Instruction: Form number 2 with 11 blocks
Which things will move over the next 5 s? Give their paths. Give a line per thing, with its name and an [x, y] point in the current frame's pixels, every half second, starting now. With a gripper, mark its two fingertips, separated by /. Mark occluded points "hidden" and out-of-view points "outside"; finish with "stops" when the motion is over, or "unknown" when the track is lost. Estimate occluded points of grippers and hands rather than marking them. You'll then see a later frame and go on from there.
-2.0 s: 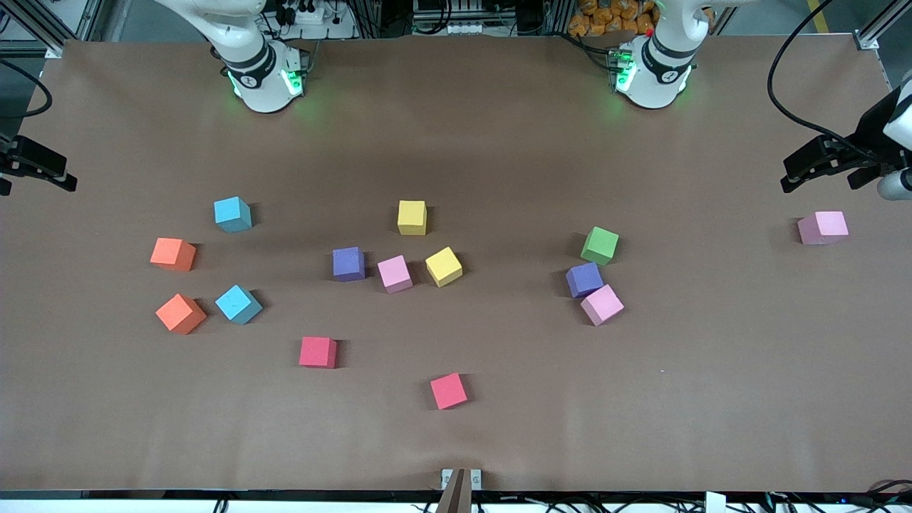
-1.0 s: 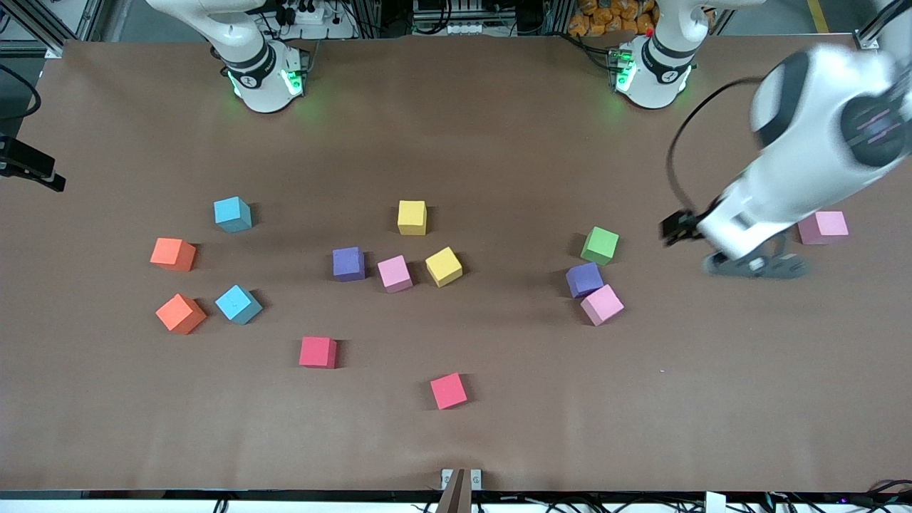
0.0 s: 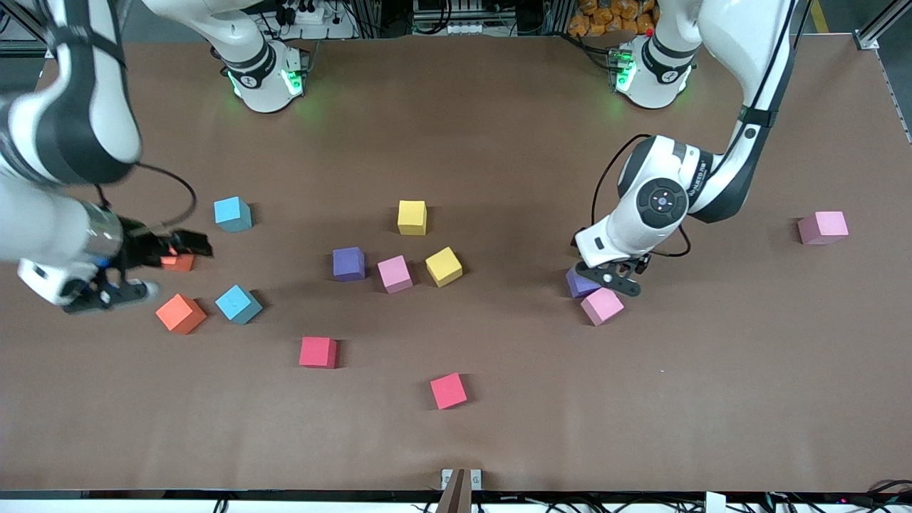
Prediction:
green block: hidden [600, 245] hidden hidden hidden [568, 236] [509, 204] [469, 170] [427, 138] [399, 141] [379, 163]
robot's left gripper: [582, 252]/[620, 267] [590, 247]/[623, 267] [582, 240]/[614, 259] [583, 236]/[615, 255] [588, 241]/[609, 253] [554, 236]/[576, 244] [500, 209]/[523, 205] [461, 170]/[478, 156] [421, 142]/[430, 123] [396, 147]/[402, 127] [375, 174]/[380, 154]
robot's right gripper: [164, 263]/[211, 253] [230, 331]/[272, 325] [263, 359]/[303, 360] [289, 361]/[329, 364] [292, 358]/[330, 362] [298, 356]/[336, 359] [296, 352]/[334, 356] [303, 354]/[327, 356] [303, 356]/[326, 358] [311, 351]/[332, 349] [309, 348]/[330, 344]

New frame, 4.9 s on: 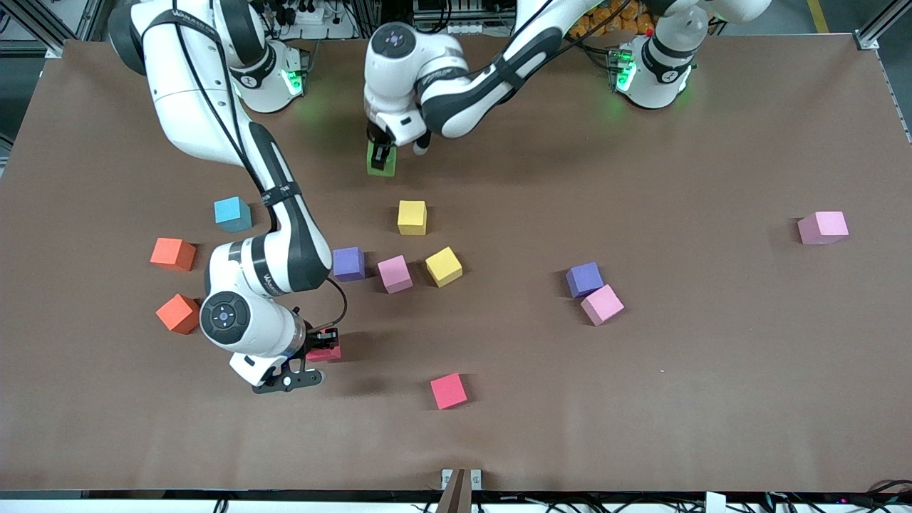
red block: [322, 346] [319, 343] [318, 343] [318, 343] [318, 343] [318, 343] [318, 343] [318, 343] [322, 339] [322, 315] [354, 279]
robot's left gripper: [379, 165]/[384, 145] [368, 177]/[373, 158] [362, 158]/[369, 140] [364, 162]/[369, 143] [366, 165]/[370, 146] [366, 165]/[370, 147] [366, 168]/[371, 142] [363, 170]/[369, 140] [359, 172]/[364, 141] [370, 173]/[374, 140] [412, 161]/[416, 128]
robot's right gripper: [309, 348]/[331, 344] [306, 346]/[327, 342] [305, 346]/[326, 342] [305, 346]/[326, 341] [305, 346]/[326, 341] [304, 346]/[325, 342] [304, 346]/[325, 342] [304, 346]/[325, 341] [307, 343]/[329, 338] [307, 317]/[329, 310] [345, 283]/[367, 272]

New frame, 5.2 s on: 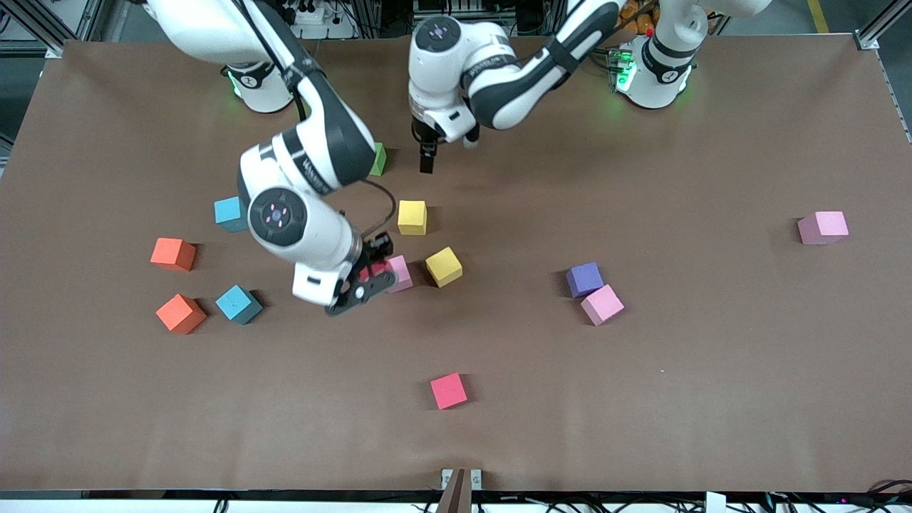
red block: [370, 268] [388, 206] [401, 174] [394, 170] stops
robot's left gripper: [426, 171]/[429, 138] [455, 188]/[456, 155] [474, 208]/[476, 174] [482, 226]/[482, 192] [477, 227]/[478, 193] stops
robot's right gripper: [362, 269]/[383, 258] [378, 208]/[396, 194] [398, 170]/[408, 152] [394, 174]/[397, 156] [391, 173]/[393, 155] [391, 172]/[393, 154] [395, 164]/[398, 147] [393, 165]/[396, 148] [392, 166]/[395, 149] stops

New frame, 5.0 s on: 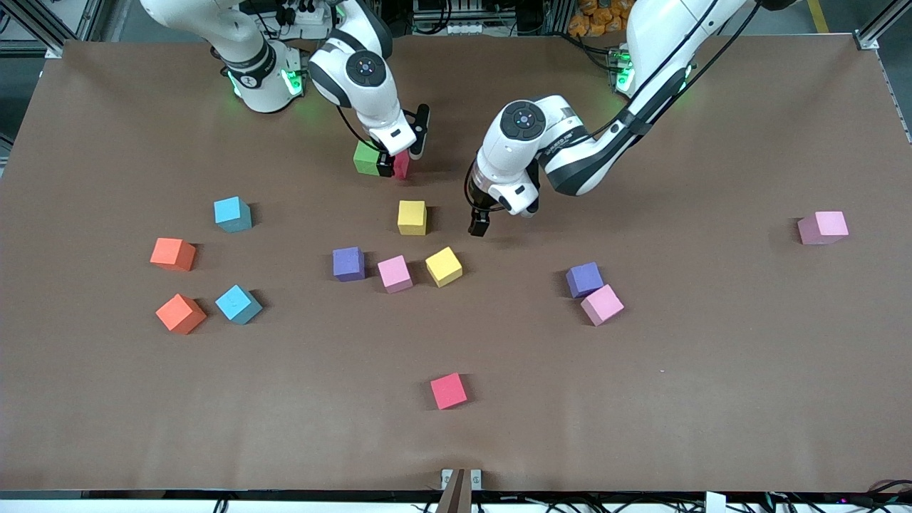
robot's left gripper: [472, 230]/[473, 196] [471, 231]/[472, 196] [470, 231]/[471, 196] [466, 228]/[468, 193] [463, 246]/[463, 210] [460, 275]/[453, 239] [457, 290]/[444, 255] [452, 290]/[440, 256] stops
robot's right gripper: [390, 172]/[396, 145] [390, 173]/[396, 142] [383, 178]/[391, 147] [348, 211]/[367, 179] [297, 251]/[326, 222] [258, 286]/[295, 265] [240, 299]/[279, 286] [222, 301]/[257, 280] [221, 302]/[253, 278] [217, 313]/[249, 289] [221, 318]/[253, 293]

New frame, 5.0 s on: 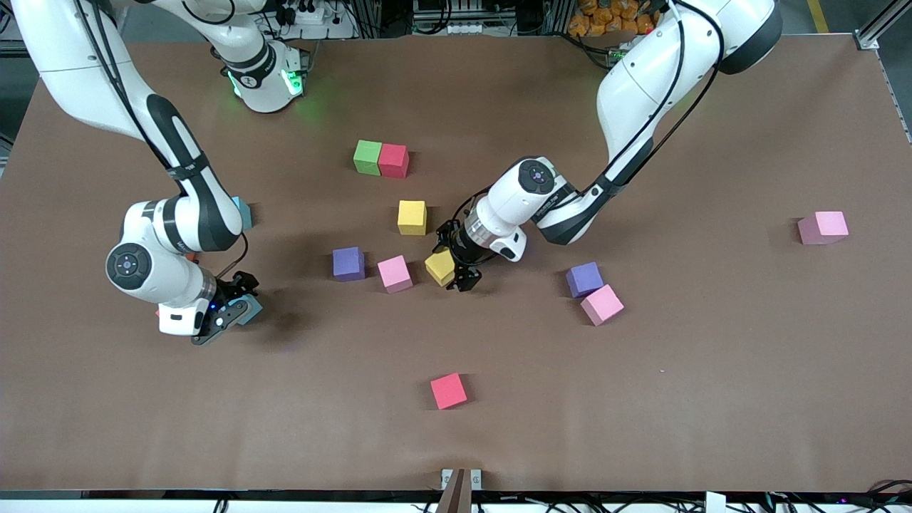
yellow block: [442, 266] [442, 266] [442, 265] [442, 265] [443, 267] [440, 264] [433, 248] [438, 230] [437, 205] [427, 179] [424, 168]
robot's left gripper: [448, 287]/[435, 253] [447, 286]/[432, 252] [443, 281]/[429, 247] [449, 278]/[435, 246] [451, 279]/[440, 253] [448, 276]/[440, 257] [432, 262]/[426, 242] [445, 236]/[441, 217] [442, 215]/[440, 195] [430, 188]/[431, 169] [426, 177]/[428, 159]
robot's right gripper: [221, 317]/[253, 293] [221, 318]/[253, 294] [221, 318]/[253, 294] [220, 318]/[252, 294] [220, 318]/[252, 294] [220, 318]/[251, 294] [220, 318]/[251, 294] [222, 317]/[254, 293] [242, 319]/[276, 296] [265, 313]/[301, 294] [275, 311]/[312, 294]

